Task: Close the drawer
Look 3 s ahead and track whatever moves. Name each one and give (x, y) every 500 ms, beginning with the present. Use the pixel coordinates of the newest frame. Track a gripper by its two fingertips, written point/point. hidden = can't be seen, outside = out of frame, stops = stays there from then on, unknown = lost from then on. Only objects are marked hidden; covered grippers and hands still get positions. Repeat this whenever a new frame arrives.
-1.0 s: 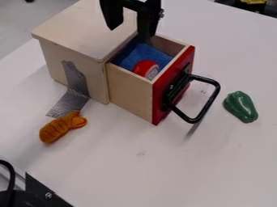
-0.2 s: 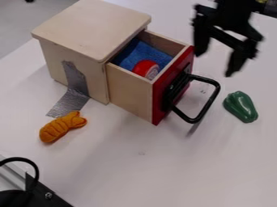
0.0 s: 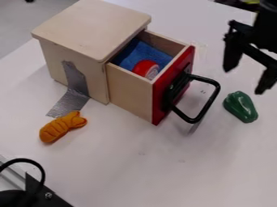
wooden drawer with red front: (157, 78) (157, 78) (157, 78) (155, 77) (139, 71) (115, 60) (111, 58)
black robot gripper: (227, 71)/(258, 93) (208, 91)/(238, 114) (195, 99)/(226, 119) (190, 112)/(204, 122) (174, 106)/(183, 111) (147, 87)/(155, 91) (137, 75)/(155, 81)

